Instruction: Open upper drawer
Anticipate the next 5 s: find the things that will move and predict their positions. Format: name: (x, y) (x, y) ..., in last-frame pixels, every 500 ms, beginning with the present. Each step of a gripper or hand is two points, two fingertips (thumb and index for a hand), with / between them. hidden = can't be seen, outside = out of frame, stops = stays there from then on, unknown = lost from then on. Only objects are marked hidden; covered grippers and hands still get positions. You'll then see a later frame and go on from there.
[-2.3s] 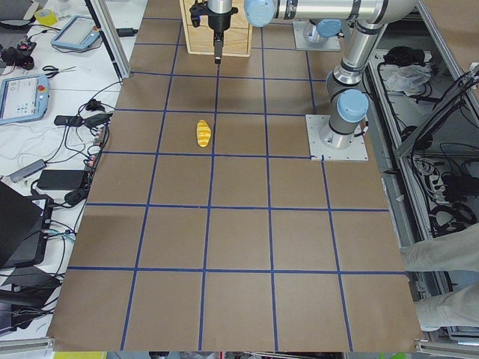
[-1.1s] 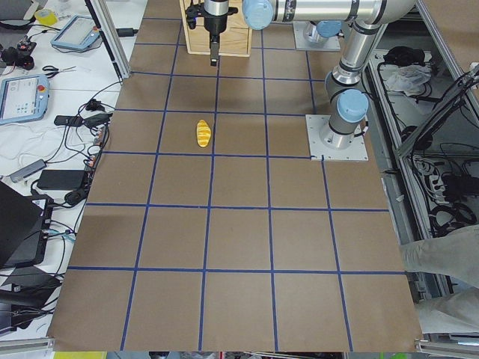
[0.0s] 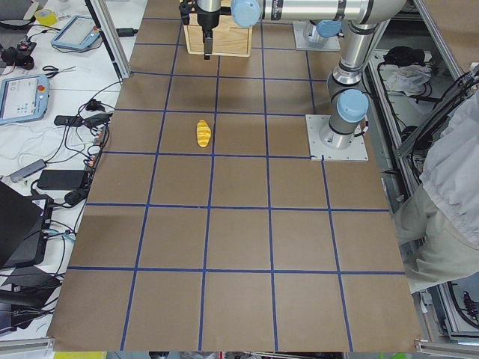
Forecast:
black robot gripper: (207, 59)/(207, 54) (207, 48)/(207, 43) (206, 36)/(206, 32) (207, 31)/(207, 26) (209, 27)/(209, 22) (211, 23)/(211, 19) (213, 24)/(213, 20) (214, 25)/(214, 21) stops
human hand: outside outside (440, 178)/(442, 183) (439, 183)/(441, 188) (438, 189)/(440, 194) (439, 193)/(440, 199) (450, 191)/(452, 197) (461, 188)/(464, 194) outside outside outside

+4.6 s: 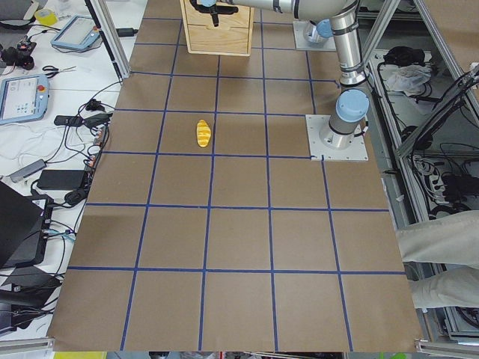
black robot gripper: (216, 27)/(216, 22) (218, 25)/(218, 20) (218, 23)/(218, 20) (218, 25)/(218, 21) (218, 27)/(218, 23) (216, 29)/(216, 25) (214, 30)/(214, 26) (212, 32)/(212, 27) (210, 34)/(210, 29) (209, 36)/(209, 32) (207, 39)/(207, 34)
human hand: outside outside (474, 207)/(475, 213) (464, 206)/(466, 212) (452, 205)/(455, 211) (451, 199)/(455, 205) (450, 201)/(454, 207) (447, 206)/(451, 212) (443, 209)/(447, 215) (439, 212)/(443, 218) outside

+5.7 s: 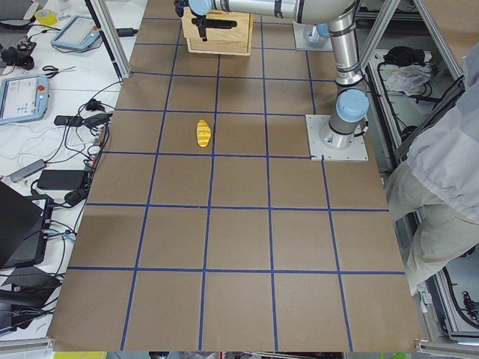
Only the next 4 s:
black robot gripper: (205, 42)/(205, 37) (204, 43)/(204, 39) (203, 44)/(203, 40) (201, 45)/(201, 41) (199, 46)/(199, 41) (197, 47)/(197, 42) (201, 55)/(201, 49) (206, 64)/(206, 58) (210, 60)/(210, 54)

